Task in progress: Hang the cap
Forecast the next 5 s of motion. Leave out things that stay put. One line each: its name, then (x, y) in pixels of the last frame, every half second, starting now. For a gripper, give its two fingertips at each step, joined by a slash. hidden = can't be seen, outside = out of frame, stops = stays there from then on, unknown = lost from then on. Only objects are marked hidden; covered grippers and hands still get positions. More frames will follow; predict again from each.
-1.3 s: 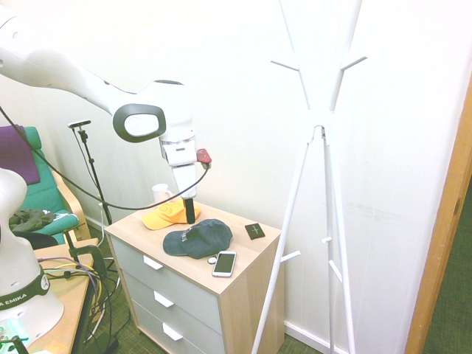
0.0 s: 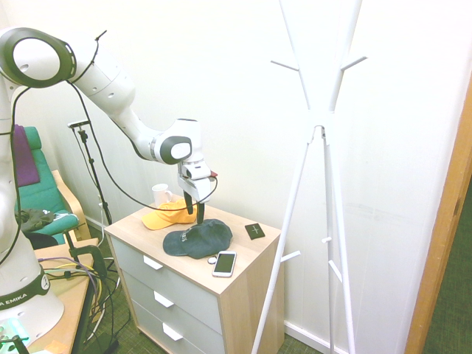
dark blue baseball cap: (198, 239) (198, 239) (198, 239) (198, 239) (200, 240) (202, 240) (221, 221) (229, 165) (237, 109) (228, 51) (250, 47)
gripper: (200, 220)/(191, 212) (209, 230)/(199, 221) (215, 228)/(203, 221) (215, 225)/(204, 220) (213, 227)/(208, 224) (211, 224)/(210, 223) (214, 194)/(213, 194) (231, 143)/(230, 144) (229, 75)/(229, 77) (212, 8)/(212, 10) (238, 2)/(238, 5)

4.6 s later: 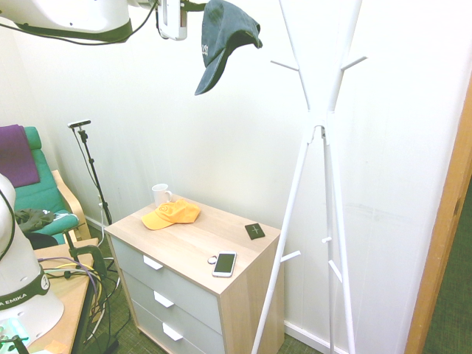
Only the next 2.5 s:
dark blue baseball cap: (225, 40) (256, 49) (275, 84) (278, 97) (276, 101) (275, 103)
gripper: (213, 1)/(213, 4) (246, 9)/(246, 11) (261, 55)/(260, 57) (265, 58)/(262, 66) (267, 49)/(260, 73) (267, 43)/(259, 77)

